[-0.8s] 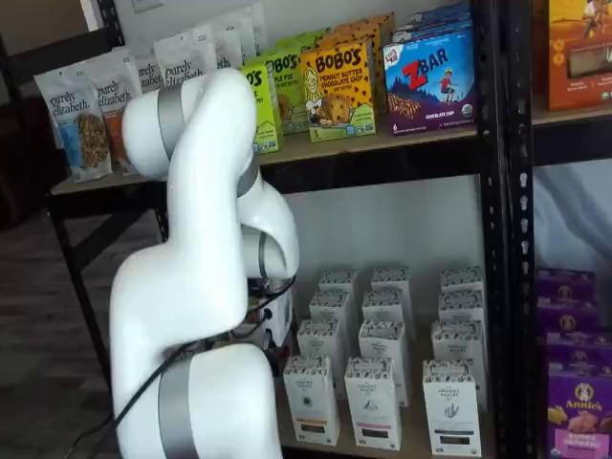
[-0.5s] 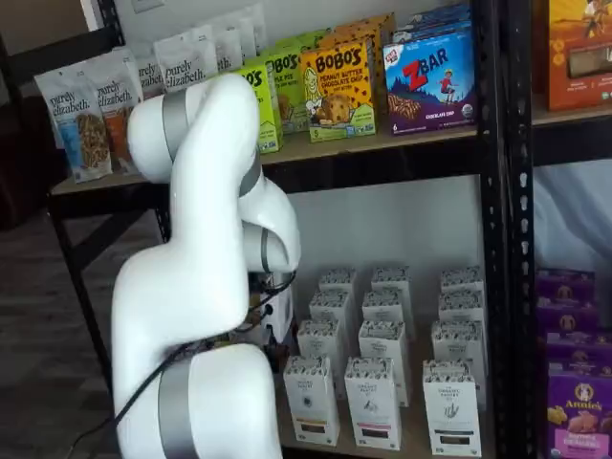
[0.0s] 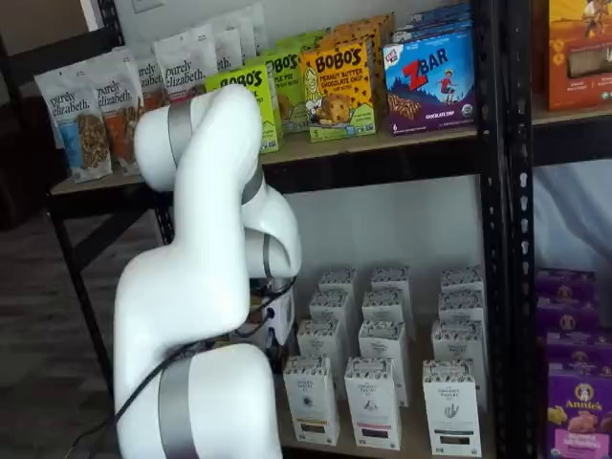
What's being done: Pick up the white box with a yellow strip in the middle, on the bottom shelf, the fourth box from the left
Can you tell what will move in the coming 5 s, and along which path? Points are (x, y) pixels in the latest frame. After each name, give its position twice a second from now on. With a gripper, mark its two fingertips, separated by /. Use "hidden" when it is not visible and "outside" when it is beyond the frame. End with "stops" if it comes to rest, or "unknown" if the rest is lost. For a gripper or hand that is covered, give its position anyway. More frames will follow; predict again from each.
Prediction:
gripper: (278, 363)/(288, 336) (286, 366)/(295, 337) (295, 367)/(303, 338) (303, 369)/(311, 341) (306, 373)/(313, 345) (305, 377)/(313, 349) (305, 381)/(313, 353) (308, 379)/(315, 356) (311, 378)/(316, 360) (308, 378)/(312, 362) (300, 380)/(305, 364)

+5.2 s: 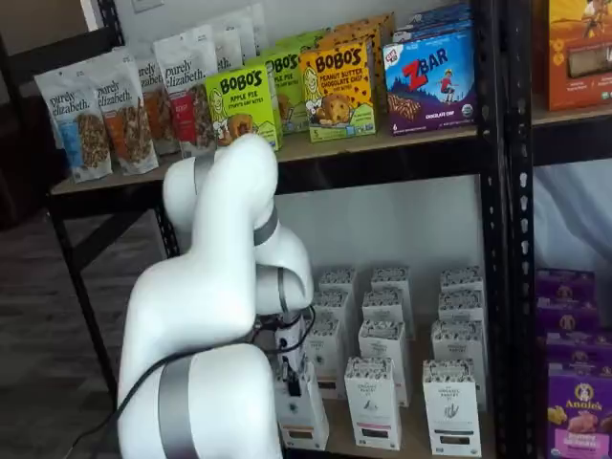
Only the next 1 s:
white box with yellow strip: (299, 405) (292, 409) (287, 408)
gripper: (294, 383)/(299, 366) (284, 387)/(290, 370) (278, 385)/(283, 367)

